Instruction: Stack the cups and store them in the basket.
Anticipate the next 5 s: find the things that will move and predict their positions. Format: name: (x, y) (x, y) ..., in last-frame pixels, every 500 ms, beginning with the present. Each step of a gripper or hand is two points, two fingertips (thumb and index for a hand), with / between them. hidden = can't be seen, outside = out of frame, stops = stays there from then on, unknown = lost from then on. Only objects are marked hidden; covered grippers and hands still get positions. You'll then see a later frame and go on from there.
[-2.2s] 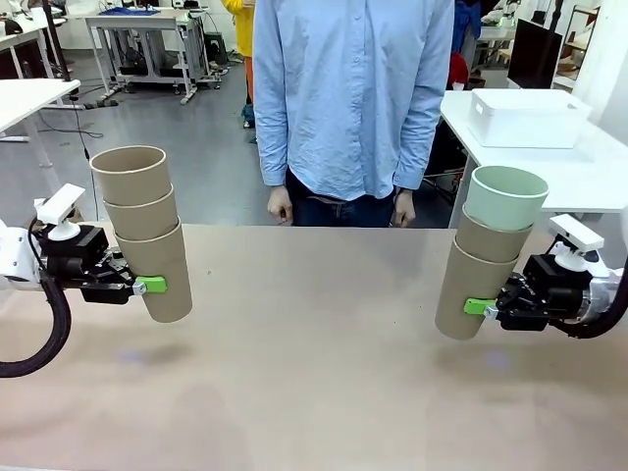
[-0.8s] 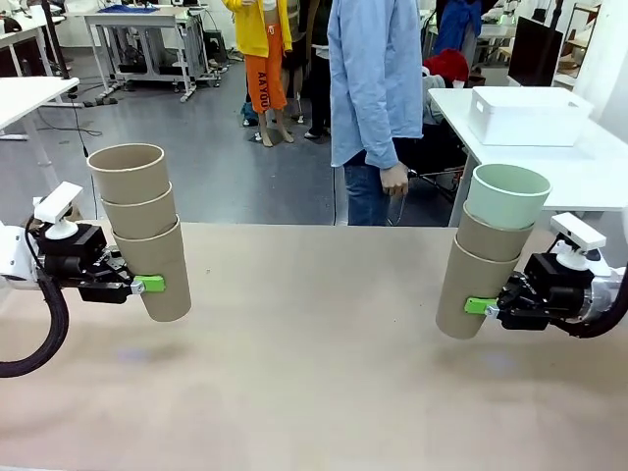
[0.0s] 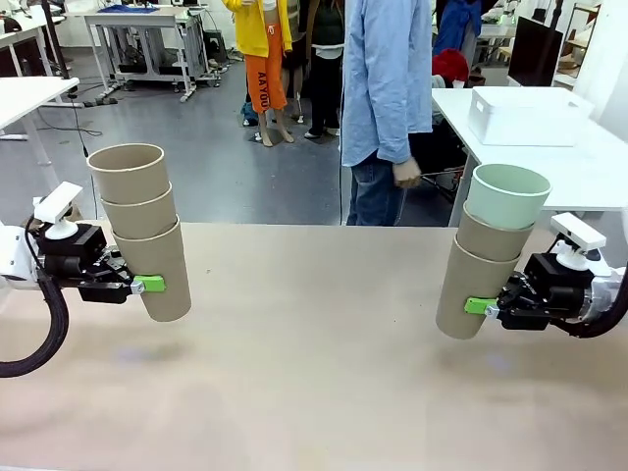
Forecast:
white plastic basket: (528, 116) (528, 116) (522, 112) (514, 102) (501, 86) (489, 81) (478, 85) (447, 110) (371, 140) (334, 162) (325, 228)
hand on the left: (419, 182)/(412, 185) (581, 78)/(582, 82) (581, 88)/(587, 95) (564, 89)/(571, 98) (520, 75)/(523, 86) (506, 66)/(507, 79) (481, 63)/(484, 77) (401, 86)/(409, 102) (286, 108)/(289, 130) (245, 124)/(238, 142) (224, 180)/(213, 197)
hand on the right: outside (477, 89)/(475, 103) (479, 84)/(472, 97) (480, 71)/(472, 84) (482, 48)/(475, 60) (471, 48)/(465, 58) (489, 51)/(488, 63) (485, 72)/(474, 84) (441, 98)/(430, 113) (421, 125)/(414, 143) (431, 191)/(422, 208)

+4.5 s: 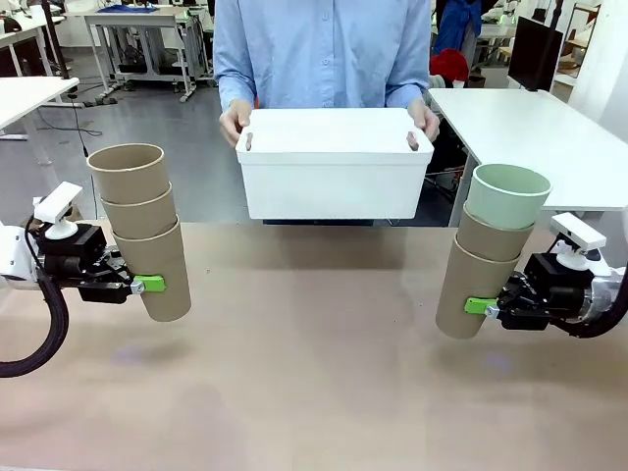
stack of green and brown cups: (487, 251) (487, 251) (487, 251) (487, 251) (487, 251) (487, 251) (487, 251) (487, 251) (487, 251) (495, 223) (471, 203)
white plastic basket: (334, 162) (325, 228) (321, 259) (319, 262) (316, 261) (316, 261) (320, 264) (320, 262) (312, 258) stops
hand on the left: (245, 124)/(238, 142) (224, 180)/(213, 197) (212, 210)/(202, 225) (208, 216)/(200, 231) (204, 215)/(196, 231) (203, 215)/(196, 232) (207, 216)/(200, 232) (214, 201)/(205, 218) (221, 176)/(212, 197) stops
hand on the right: (421, 125)/(414, 143) (431, 191)/(422, 208) (435, 223)/(424, 238) (434, 228)/(423, 242) (431, 227)/(420, 240) (431, 228)/(420, 242) (436, 234)/(424, 247) (438, 246)/(423, 258) (430, 264)/(413, 275) (432, 267)/(414, 277) (433, 269)/(415, 279)
robot's right gripper: (449, 272)/(467, 301) (449, 272)/(467, 301) (449, 272)/(467, 301) (449, 272)/(467, 301) (449, 272)/(467, 301) (449, 272)/(467, 301) (449, 272)/(467, 301) (449, 272)/(467, 301) (449, 272)/(467, 301) (453, 265)/(471, 294) (457, 222)/(472, 247)

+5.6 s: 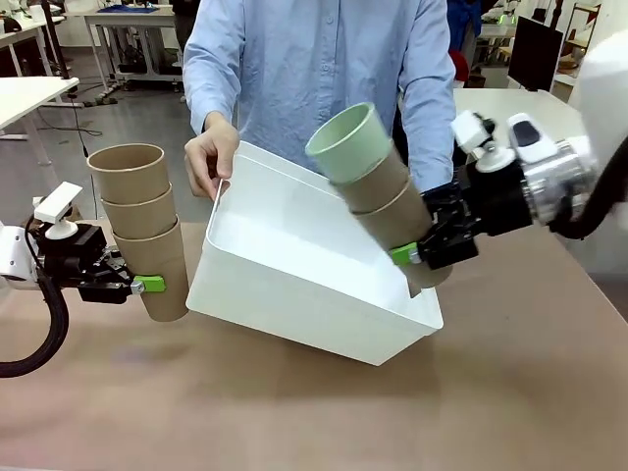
stack of green and brown cups: (383, 195) (360, 230) (342, 254) (343, 256) (325, 255) (308, 270) (315, 280) (326, 293) (331, 300) (345, 291) (348, 286)
white plastic basket: (314, 258) (313, 255) (312, 252) (313, 252) (317, 253) (314, 254) (315, 256) (317, 259) (321, 257) (336, 254) (340, 251)
hand on the left: (225, 177)/(216, 198) (225, 176)/(216, 197) (224, 175)/(216, 196) (224, 176)/(216, 197) (230, 177)/(221, 198) (227, 179)/(219, 199) (227, 181)/(219, 200) (229, 188)/(220, 205) (230, 188)/(222, 207) (228, 197)/(220, 214) (226, 199)/(218, 215)
hand on the right: (432, 268)/(414, 281) outside outside outside (433, 268)/(415, 274) (430, 271)/(411, 278) (430, 272)/(412, 281) (431, 274)/(414, 281) (437, 268)/(419, 272) (456, 238)/(441, 247) (461, 224)/(447, 235)
robot's right gripper: (396, 223)/(395, 252) (376, 253)/(369, 286) (369, 273)/(361, 305) (369, 273)/(362, 305) (354, 269)/(347, 300) (333, 283)/(327, 315) (334, 286)/(326, 322) (353, 268)/(345, 306) (430, 206)/(427, 240) (525, 192)/(533, 221) (551, 189)/(564, 222)

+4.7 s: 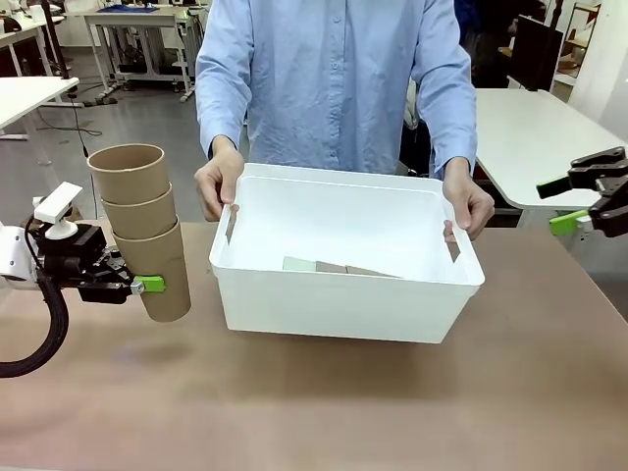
stack of three brown cups: (147, 233) (147, 233) (147, 233) (147, 233) (147, 233) (149, 207) (154, 141) (219, 130) (289, 154) (307, 186) (325, 218)
stack of green and brown cups: (350, 287) (346, 285) (343, 282) (332, 281) (310, 287) (305, 290) (303, 293) (302, 296) (302, 297) (305, 298) (308, 299)
hand on the left: (228, 201)/(220, 217) (225, 198)/(217, 214) (221, 199)/(213, 215) (222, 223)/(214, 237) (222, 239)/(216, 251) (216, 241)/(210, 254) (213, 243)/(207, 255) (212, 245)/(206, 257) (212, 245)/(206, 258) (214, 245)/(207, 254) (216, 245)/(207, 251)
hand on the right: (464, 226)/(449, 236) (459, 223)/(446, 234) (457, 219)/(444, 231) (456, 188)/(448, 205) (452, 175)/(446, 194) (447, 182)/(440, 200) (446, 187)/(439, 205) (446, 191)/(439, 209) (447, 194)/(440, 212) (448, 197)/(440, 214) (448, 201)/(441, 216)
robot's left gripper: (165, 281)/(181, 251) (165, 281)/(181, 251) (165, 281)/(181, 251) (165, 281)/(181, 251) (165, 281)/(181, 251) (163, 271)/(177, 243) (166, 207)/(179, 182) (217, 167)/(222, 145) (277, 205)/(274, 182) (304, 247)/(303, 221) (307, 260)/(305, 235)

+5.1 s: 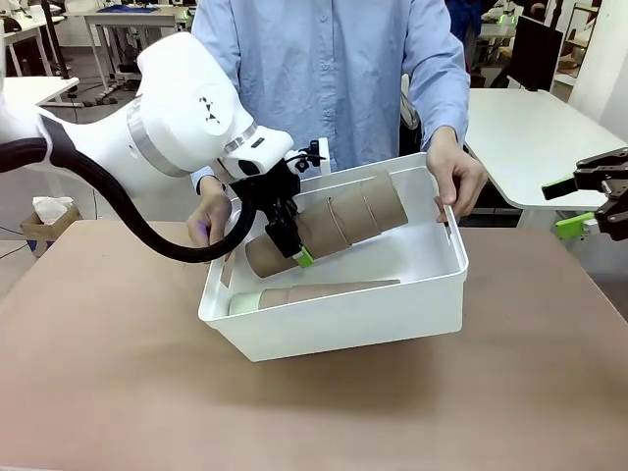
stack of three brown cups: (329, 225) (335, 235) (340, 239) (335, 244) (329, 248) (325, 245) (310, 231) (305, 229) (304, 227) (305, 199) (295, 168)
stack of green and brown cups: (309, 299) (310, 295) (315, 290) (314, 286) (313, 283) (311, 276) (300, 260) (296, 258) (295, 255) (294, 223) (286, 189)
white plastic basket: (337, 262) (337, 258) (340, 252) (341, 249) (342, 248) (342, 243) (332, 234) (327, 232) (326, 230) (323, 199) (312, 168)
hand on the left: (216, 245)/(207, 250) (220, 245)/(212, 252) (225, 240)/(218, 250) (227, 234)/(219, 246) (228, 229)/(219, 243) (226, 216)/(219, 229) (214, 182)/(207, 197) (208, 177)/(202, 193) (207, 177)/(200, 192) (212, 146)/(205, 161) (219, 122)/(212, 136)
hand on the right: (448, 201)/(442, 217) (446, 200)/(440, 216) (449, 194)/(442, 210) (450, 190)/(444, 207) (452, 187)/(445, 204) (457, 188)/(448, 205) (456, 195)/(444, 212) (453, 195)/(440, 212) (450, 189)/(438, 207) (440, 158)/(429, 177) (411, 134)/(402, 151)
robot's left gripper: (308, 263)/(306, 238) (313, 270)/(310, 246) (320, 271)/(317, 244) (323, 262)/(320, 234) (302, 206)/(298, 181) (198, 161)/(202, 135) (49, 152)/(70, 121) (46, 169)/(70, 138) stops

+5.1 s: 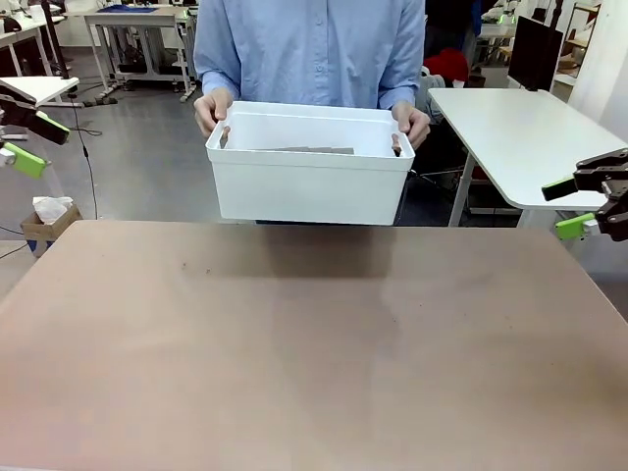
stack of three brown cups: (292, 162) (285, 147) (285, 144) (338, 133) (412, 109) (468, 85) (493, 91) (512, 105) (531, 118) (536, 125) (536, 127)
stack of green and brown cups: (284, 183) (277, 171) (285, 169) (341, 153) hidden hidden hidden hidden hidden hidden hidden
white plastic basket: (309, 162) (300, 158) (312, 154) (364, 139) (433, 113) (474, 87) (495, 91) (513, 103) (531, 114) (536, 121) (536, 123)
hand on the left: (221, 118)/(213, 132) (213, 117)/(207, 130) (217, 116)/(215, 133) (282, 108)/(284, 125) (383, 93)/(389, 108) (466, 74)/(473, 85) (501, 80)/(506, 91) (526, 93)/(529, 105) (551, 105)/(553, 119) (557, 113)/(557, 126) (542, 122)/(541, 134)
hand on the right: (404, 130)/(396, 146) (390, 126)/(382, 141) (389, 115)/(382, 131) (429, 95)/(421, 111) (470, 68)/(463, 83) (481, 47)/(474, 59) (491, 53)/(482, 63) (502, 65)/(493, 74) (513, 77)/(503, 84) (518, 84)/(508, 91) (492, 85)/(486, 92)

